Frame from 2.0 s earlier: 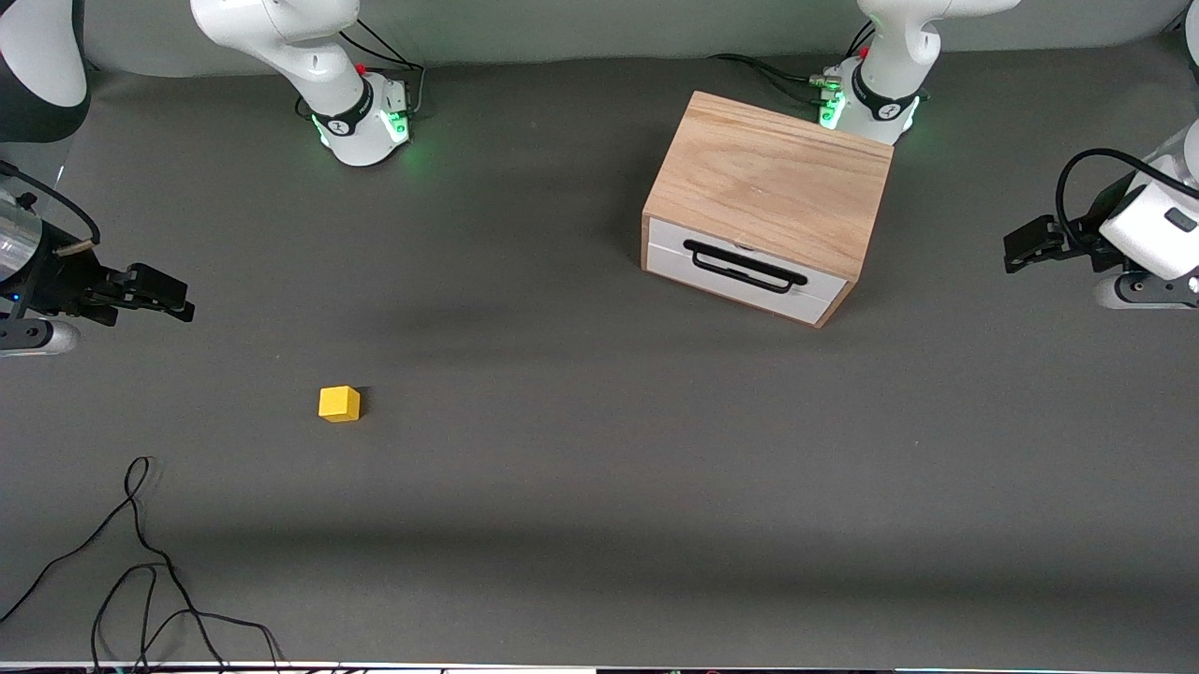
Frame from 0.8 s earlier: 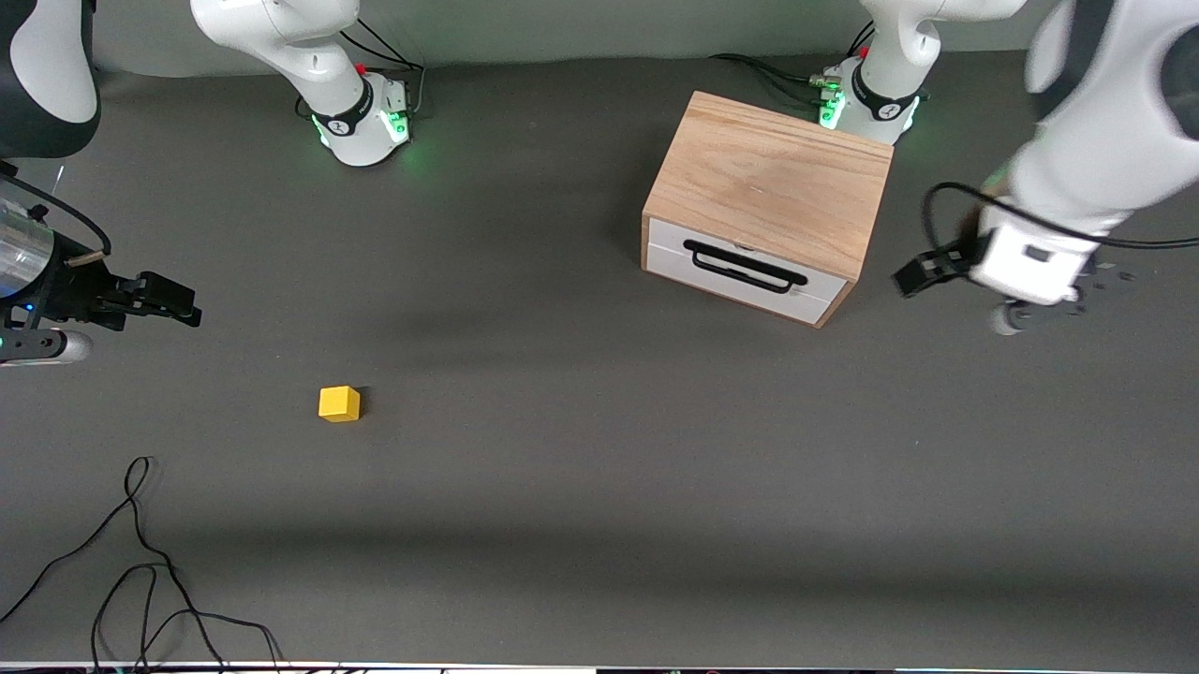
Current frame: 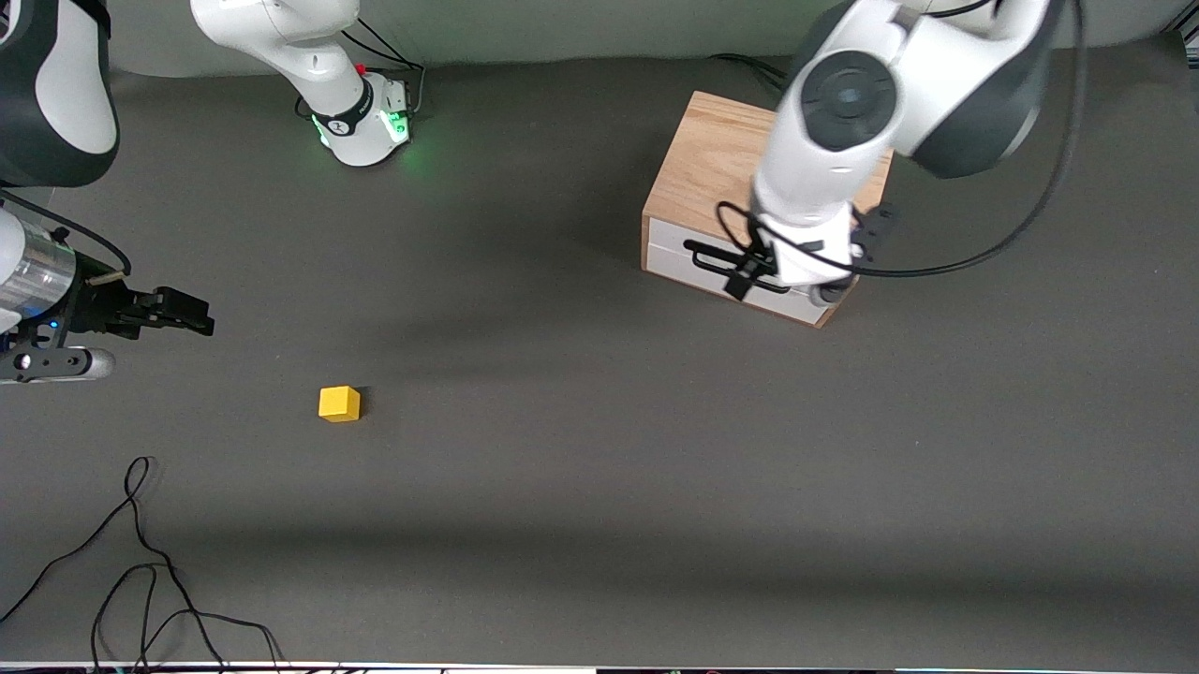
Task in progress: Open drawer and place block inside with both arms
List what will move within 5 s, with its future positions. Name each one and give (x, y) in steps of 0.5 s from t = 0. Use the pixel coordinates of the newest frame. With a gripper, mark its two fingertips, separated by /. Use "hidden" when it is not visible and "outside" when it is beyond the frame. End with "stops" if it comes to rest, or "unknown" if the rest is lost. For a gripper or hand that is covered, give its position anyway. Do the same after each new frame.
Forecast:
white-fronted drawer with black handle: (755, 234) (755, 234) (755, 234) (755, 234) (755, 234) (755, 236) (749, 251) (744, 267) (738, 285) (733, 303) (731, 310)
robot's left gripper: (740, 286)/(778, 233) (728, 294)/(758, 240) (726, 312)/(752, 262) (720, 318)/(744, 269) (717, 321)/(740, 274) (719, 326)/(742, 279) (710, 348)/(733, 300) (698, 374)/(721, 326) (692, 387)/(716, 339) (692, 419)/(714, 370) (688, 431)/(710, 381)
robot's right gripper: (142, 332)/(209, 329) (172, 359)/(237, 356) (204, 380)/(267, 375) (219, 394)/(280, 389) (248, 402)/(305, 397) (289, 406)/(340, 402) (310, 411)/(358, 407) (314, 412)/(362, 407) (321, 413)/(358, 409) (332, 414)/(360, 411) (316, 406)/(346, 402)

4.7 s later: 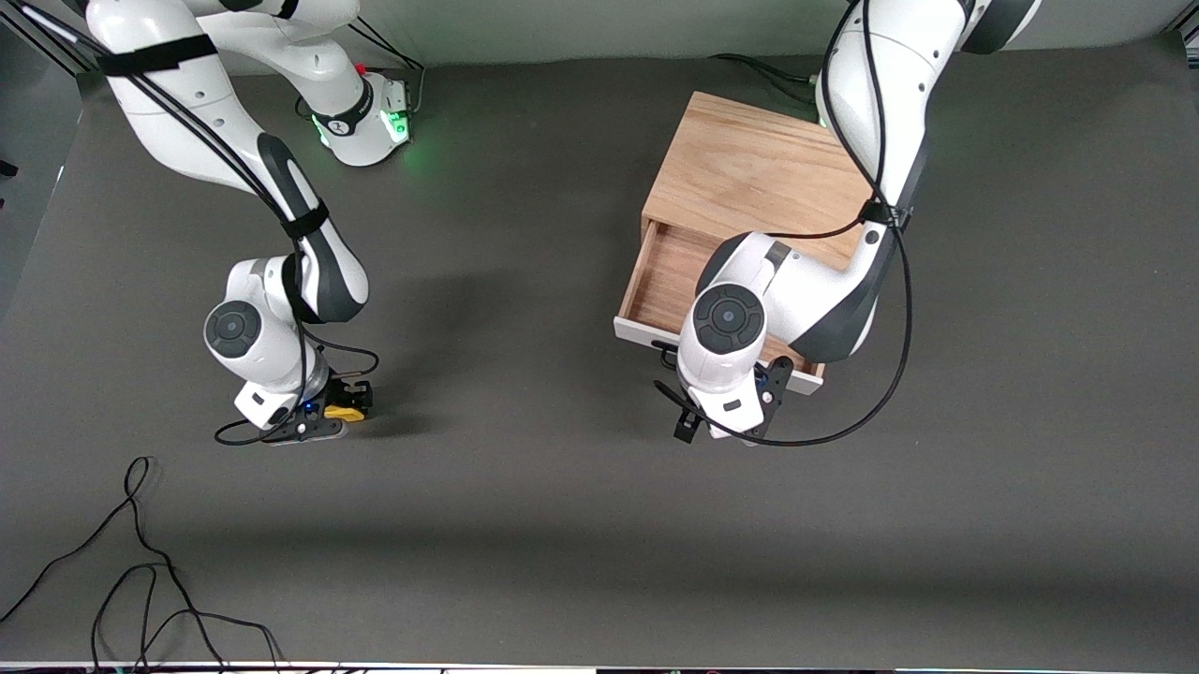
yellow block: (343, 403) (309, 382) (275, 361) (432, 301) hidden (695, 292) stops
robot's left gripper: (689, 426)/(712, 377) (693, 445)/(716, 393) (839, 432)/(882, 376) (1030, 346)/(1112, 323) (1075, 308)/(1164, 306) (1077, 308)/(1163, 310) (1055, 297)/(1141, 301) (1036, 298)/(1120, 303) (1035, 297)/(1120, 302) (1031, 288)/(1116, 294) (1028, 285)/(1112, 291)
robot's right gripper: (334, 413)/(361, 410) (299, 397)/(331, 393) (257, 372)/(294, 367) (410, 312)/(449, 314) (608, 281)/(646, 283) (671, 300)/(704, 305) (675, 299)/(705, 307) (678, 292)/(707, 299) (670, 286)/(722, 297) (662, 280)/(718, 293) (519, 307)/(581, 325)

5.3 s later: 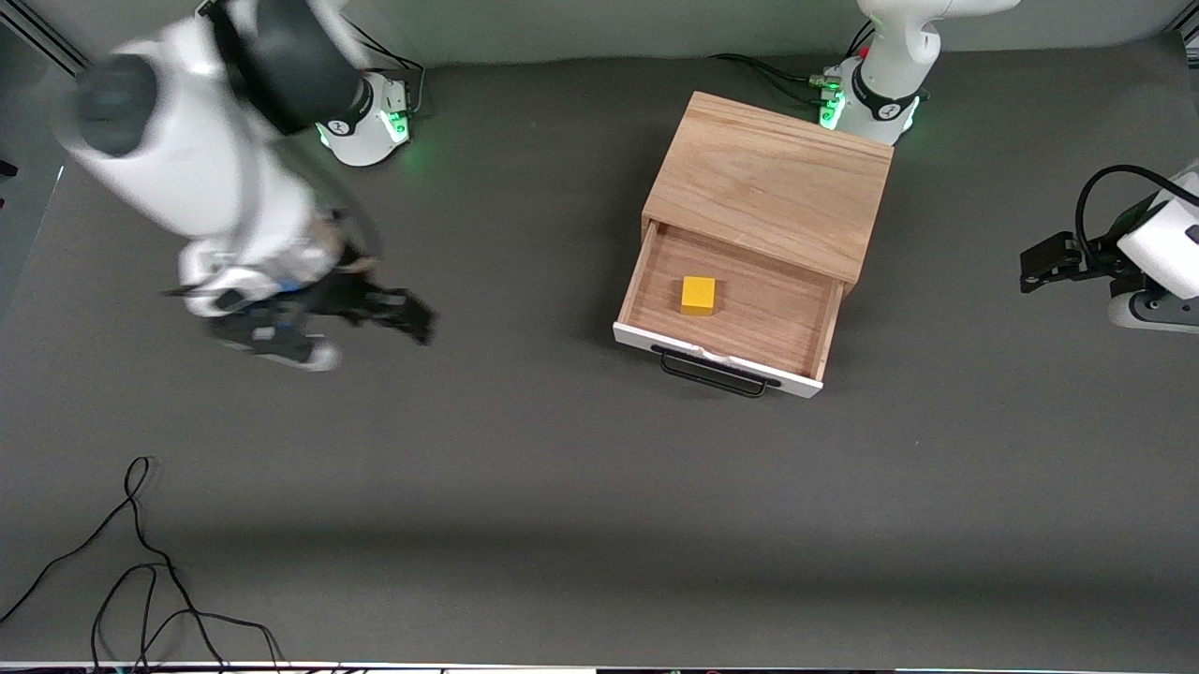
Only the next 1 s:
robot's right gripper: (362, 321)/(424, 338) (199, 328)/(259, 342) (161, 329)/(225, 336)

